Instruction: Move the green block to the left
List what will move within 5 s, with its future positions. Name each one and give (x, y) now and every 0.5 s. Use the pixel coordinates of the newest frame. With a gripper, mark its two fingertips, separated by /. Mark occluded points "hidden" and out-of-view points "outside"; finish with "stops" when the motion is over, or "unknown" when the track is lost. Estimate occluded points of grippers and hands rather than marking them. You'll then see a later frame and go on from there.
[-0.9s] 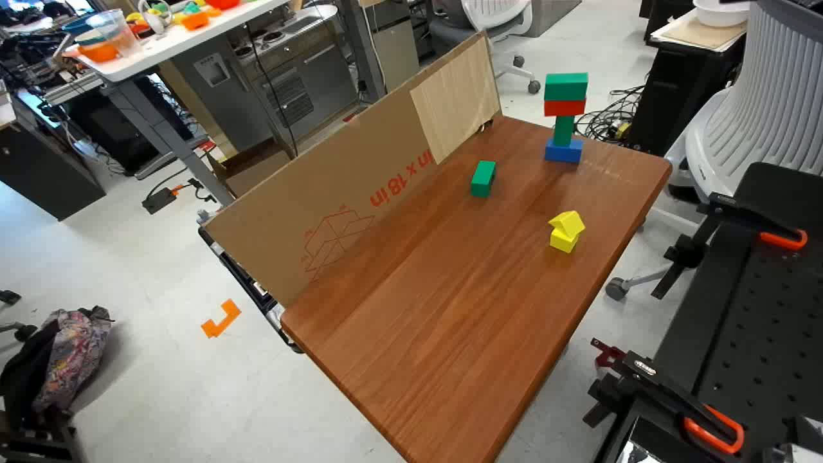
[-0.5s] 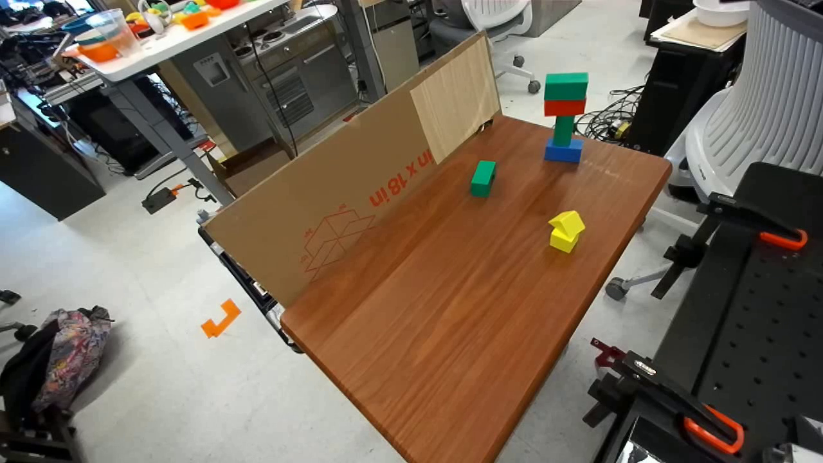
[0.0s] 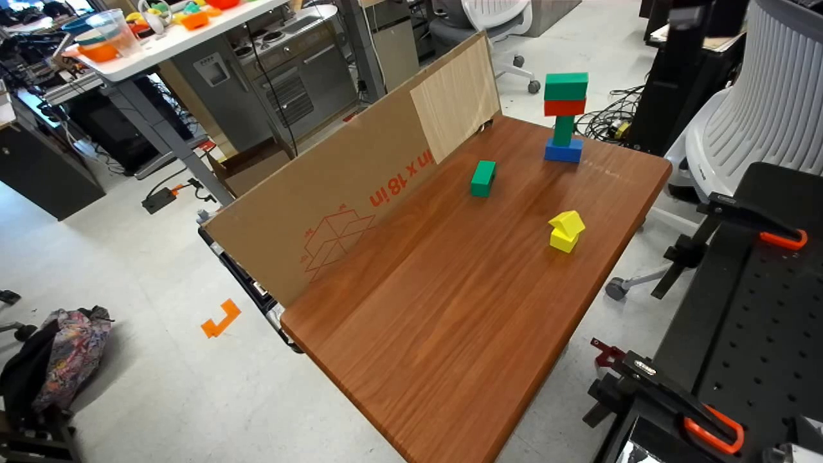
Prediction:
green block: (484, 179) (484, 179) (484, 179) (484, 179) (484, 179) (484, 179) (484, 178) (483, 171) (477, 157) (477, 161) (485, 203)
gripper: (724, 36)/(686, 64) (604, 96)/(569, 131) (532, 132)/(505, 167) (496, 137)/(474, 170) (489, 144)/(468, 177) (490, 148)/(470, 179) (493, 156)/(474, 188) (490, 165)/(478, 187) (482, 154)/(469, 176) (480, 143)/(467, 166) (493, 198)/(477, 226)

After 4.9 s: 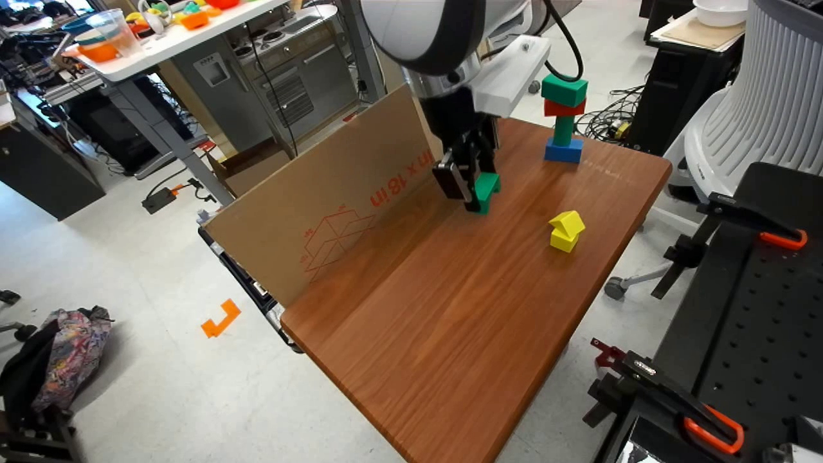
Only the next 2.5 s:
green block: (485, 193) (485, 231) (486, 262) stops
gripper: (491, 182)/(476, 208) (492, 229)/(475, 260) (494, 246)/(476, 278) (496, 245)/(466, 285) (497, 227)/(459, 265) (521, 140)/(481, 171)

